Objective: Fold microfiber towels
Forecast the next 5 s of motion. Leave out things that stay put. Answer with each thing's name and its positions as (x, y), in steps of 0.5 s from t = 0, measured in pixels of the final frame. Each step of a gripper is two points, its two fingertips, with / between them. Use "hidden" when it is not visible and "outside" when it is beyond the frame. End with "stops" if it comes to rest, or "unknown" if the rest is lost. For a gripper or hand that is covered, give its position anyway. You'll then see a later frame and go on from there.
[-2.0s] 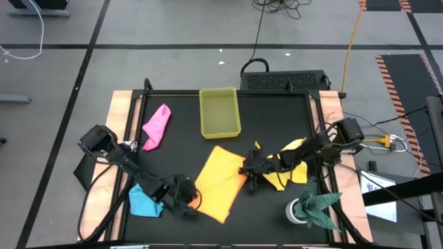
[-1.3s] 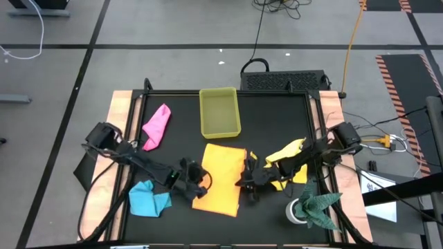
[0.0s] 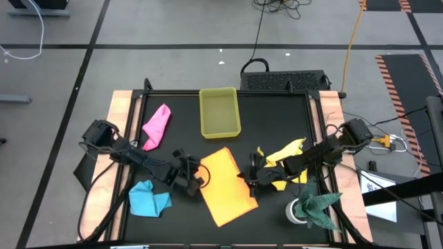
orange microfiber towel: (226, 186) (218, 178) (219, 177) (218, 176) (218, 177) (218, 177) (218, 177) (220, 181) (223, 187) (224, 186) (226, 184)
left gripper: (204, 183)/(199, 165) (199, 184)/(196, 165) (200, 179)/(198, 163) (198, 170)/(196, 165) (198, 175)/(196, 161) (199, 178)/(199, 159) (204, 182)/(206, 163) (206, 185)/(208, 165) (205, 186)/(206, 167) (204, 187)/(207, 170) (203, 189)/(207, 172)
right gripper: (237, 176)/(238, 174) (241, 187)/(242, 185) (240, 193)/(241, 191) (237, 193)/(237, 191) (233, 198)/(234, 196) (229, 207)/(228, 202) (225, 212)/(223, 206) (229, 212)/(228, 209) (234, 214)/(233, 210) (229, 201)/(229, 197) (224, 188)/(224, 183)

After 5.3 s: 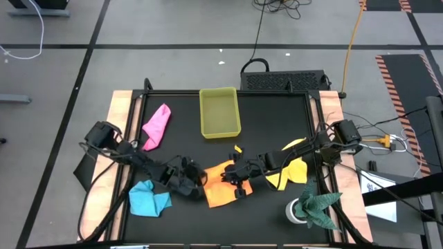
right gripper: (221, 181)/(221, 175) (220, 177)/(219, 173) (218, 171)/(218, 167) (218, 169)/(219, 162) (217, 167)/(219, 160) (218, 166)/(219, 160) (220, 165)/(221, 161) (228, 165)/(228, 162) (236, 159)/(235, 156) (233, 165)/(233, 163) (235, 168)/(235, 166)

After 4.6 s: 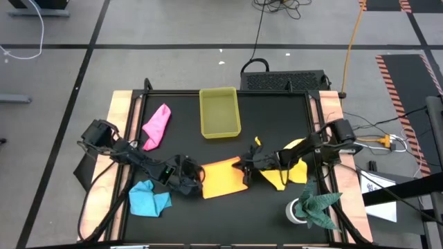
left gripper: (202, 187)/(203, 169) (203, 187)/(207, 171) (207, 188)/(210, 178) (212, 189)/(212, 186) (214, 190)/(213, 188) (211, 190)/(211, 186) (204, 185)/(207, 177) (207, 183)/(209, 178) (210, 183)/(210, 181) (208, 188)/(214, 169) (204, 198)/(215, 176)
right gripper: (233, 167)/(232, 165) (236, 168)/(236, 166) (238, 176)/(238, 174) (239, 184)/(239, 182) (242, 185)/(242, 183) (244, 184)/(244, 182) (244, 184)/(244, 182) (244, 180)/(244, 177) (242, 169)/(243, 167) (239, 174)/(239, 172) (238, 174)/(238, 172)

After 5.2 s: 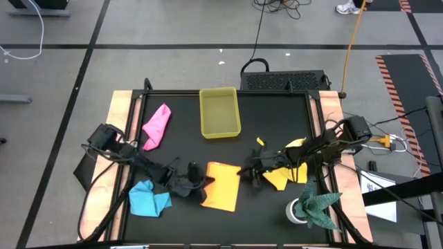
left gripper: (203, 201)/(215, 179) (208, 184)/(210, 166) (208, 187)/(211, 167) (209, 187)/(212, 168) (210, 187)/(213, 169) (209, 186)/(212, 168) (210, 187)/(214, 169) (210, 187)/(216, 169) (210, 186)/(215, 167) (211, 187)/(215, 170) (213, 189)/(217, 179)
right gripper: (237, 174)/(237, 172) (236, 183)/(236, 181) (237, 180)/(237, 178) (237, 180)/(237, 178) (235, 171)/(235, 169) (236, 168)/(236, 166) (235, 182)/(235, 180) (233, 196)/(232, 193) (228, 206)/(225, 199) (229, 204)/(226, 200) (232, 202)/(230, 198)

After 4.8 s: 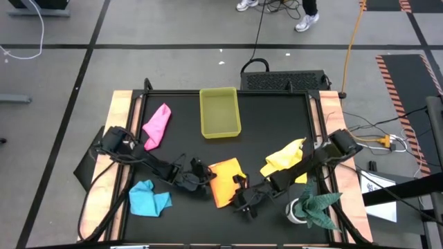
orange microfiber towel: (226, 183) (226, 185) (225, 182) (224, 179) (224, 177) (223, 175) (222, 173) (222, 172) stops
left gripper: (211, 190)/(217, 175) (217, 186)/(217, 184) (210, 186)/(211, 181) (205, 186)/(206, 178) (205, 186)/(206, 181) (206, 186)/(207, 182) (209, 186)/(209, 182) (211, 185)/(211, 182) (212, 184)/(211, 178) (210, 184)/(211, 171) (209, 183)/(210, 164)
right gripper: (232, 204)/(230, 200) (232, 199)/(230, 196) (226, 185)/(224, 178) (220, 174)/(219, 163) (219, 170)/(216, 158) (218, 168)/(215, 155) (217, 166)/(215, 155) (217, 164)/(215, 154) (220, 162)/(219, 154) (226, 159)/(225, 154) (232, 157)/(231, 155)

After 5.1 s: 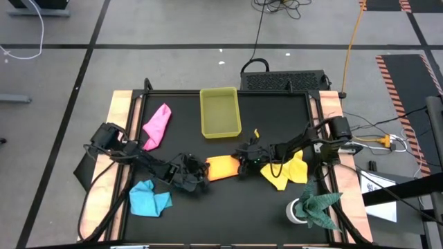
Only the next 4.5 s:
left gripper: (208, 183)/(210, 164) (207, 184)/(211, 169) (209, 185)/(212, 174) (208, 183)/(210, 175) (207, 182)/(209, 177) (205, 182)/(206, 178) (197, 178)/(199, 166) (207, 174)/(213, 163) (210, 171)/(212, 154) (217, 173)/(210, 163)
right gripper: (232, 156)/(231, 154) (230, 158)/(230, 156) (230, 167)/(230, 165) (231, 166)/(231, 163) (231, 164)/(231, 162) (233, 164)/(232, 162) (236, 180)/(235, 174) (236, 184)/(234, 176) (235, 182)/(230, 172) (235, 180)/(232, 173)

